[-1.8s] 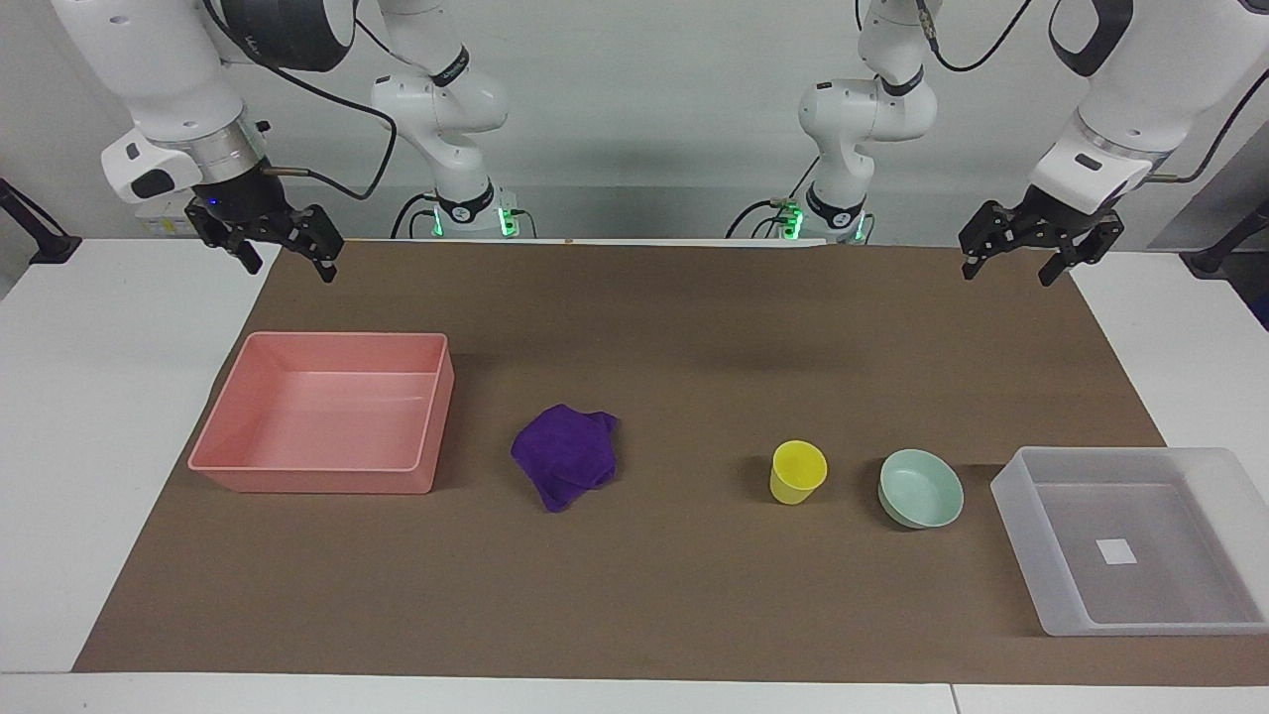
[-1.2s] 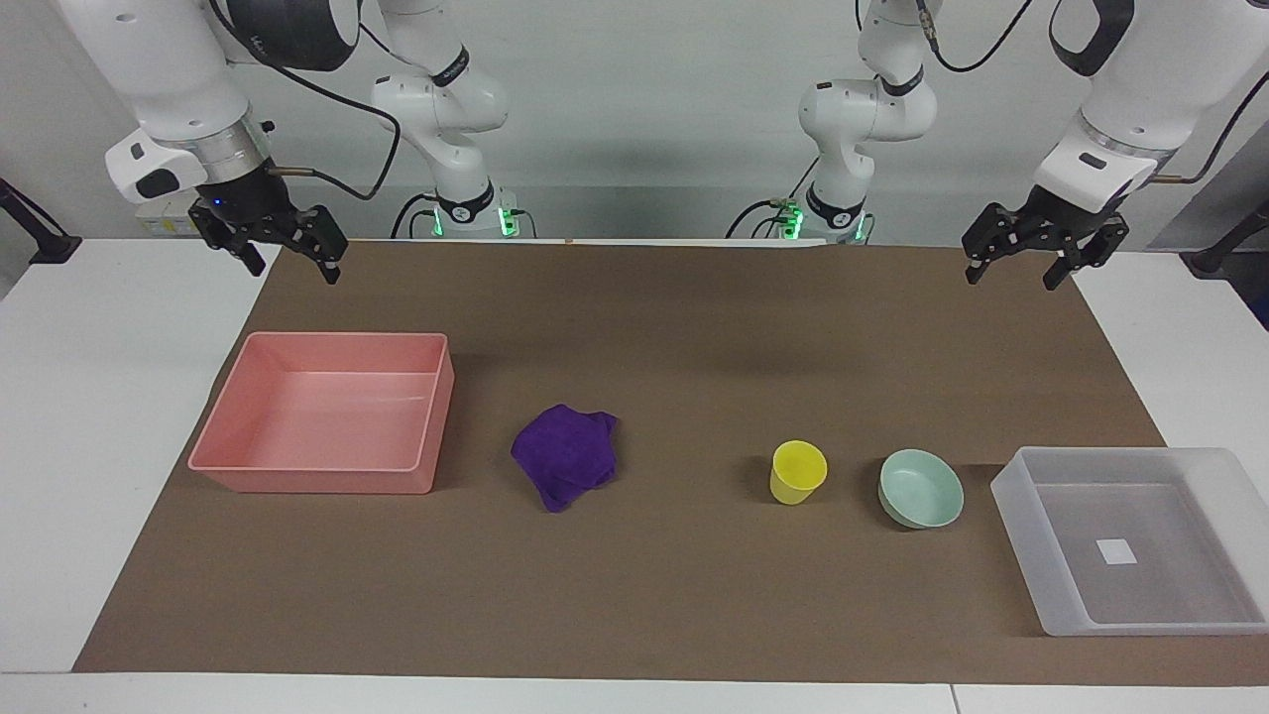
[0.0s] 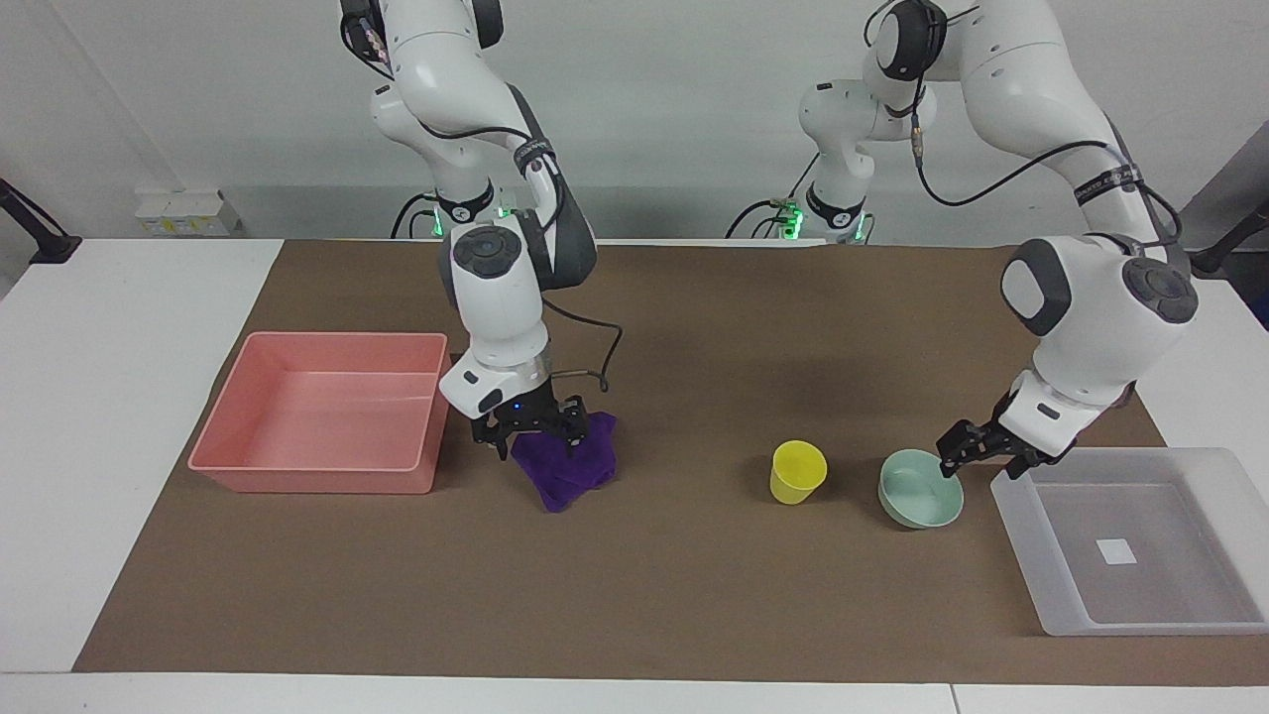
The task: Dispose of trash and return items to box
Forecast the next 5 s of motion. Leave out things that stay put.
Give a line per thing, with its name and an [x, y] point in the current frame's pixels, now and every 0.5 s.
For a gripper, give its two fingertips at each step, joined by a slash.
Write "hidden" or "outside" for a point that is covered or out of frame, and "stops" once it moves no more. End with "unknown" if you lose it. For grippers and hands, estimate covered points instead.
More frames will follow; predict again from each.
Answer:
purple cloth: [565, 454] [565, 454] [568, 454] [569, 451] [544, 436] [453, 404] [380, 398] [344, 400] [357, 410] stops
pale green bowl: [920, 488] [920, 488] [919, 495] [947, 497] [1041, 502] [1130, 545] stops
robot's left gripper: [950, 474]/[1011, 475] [935, 511]/[993, 510] [933, 508]/[964, 507] [963, 504]/[964, 504] [1079, 503]/[1081, 503] [1165, 541]/[1166, 541] [1175, 541]/[1176, 541] [1161, 542]/[1171, 538] [1141, 520]/[1192, 512] [988, 475]/[1053, 480] [840, 464]/[891, 469]
robot's right gripper: [507, 456]/[568, 453] [536, 453]/[592, 445] [544, 458]/[591, 447] [566, 447]/[571, 446] [558, 422]/[562, 421] [439, 377]/[443, 377] [317, 359]/[321, 360] [348, 391]/[351, 391] [343, 408]/[349, 409] [334, 395]/[380, 402] [320, 346]/[380, 356]

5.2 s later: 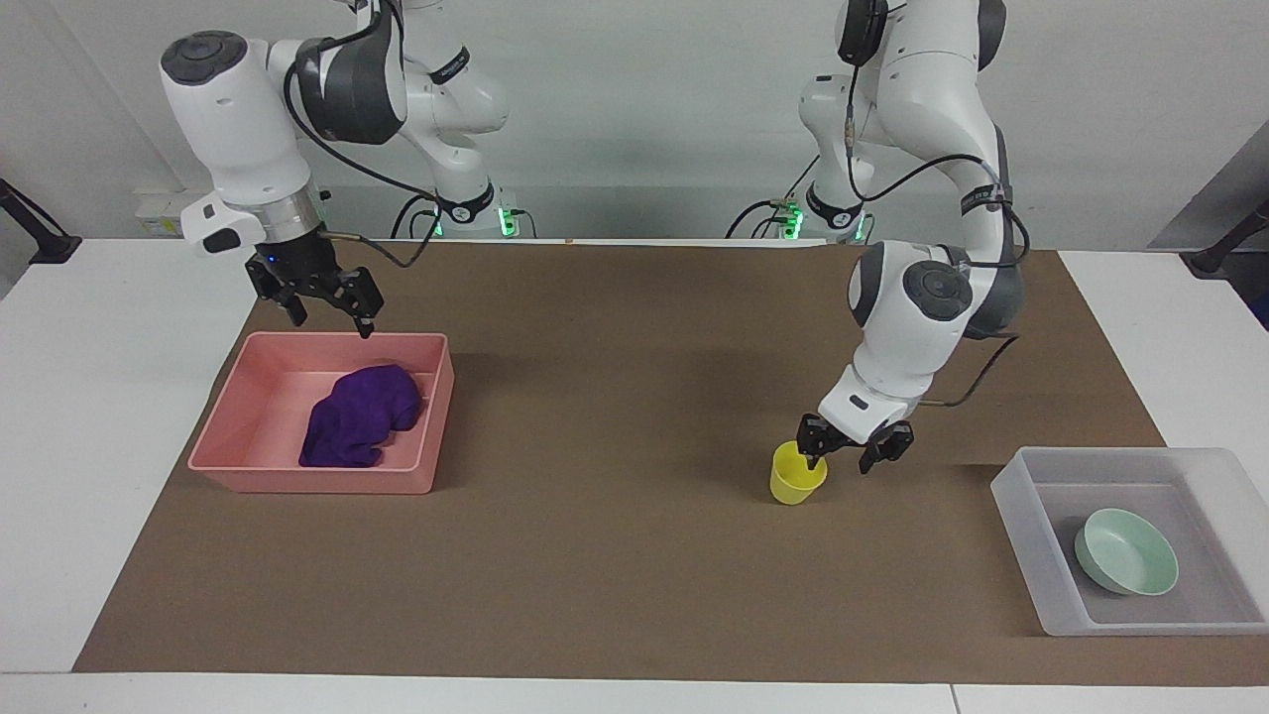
yellow cup: [797, 472] [801, 468] [906, 468] [1043, 487] [1124, 514] [1149, 535] [1141, 546] stops
robot's left gripper: [813, 468]/[861, 471] [816, 472]/[819, 472] [900, 468]/[903, 468] [1077, 479]/[1080, 478] [1160, 510]/[1161, 509] [1173, 523]/[1174, 522] [1156, 533]/[1166, 527] [1154, 515]/[1206, 501] [1081, 402]/[1153, 405] [979, 289]/[1052, 301] [977, 269]/[1048, 280]
robot's right gripper: [303, 321]/[365, 332] [257, 254]/[321, 268] [248, 239]/[313, 252] [261, 242]/[328, 251] stops

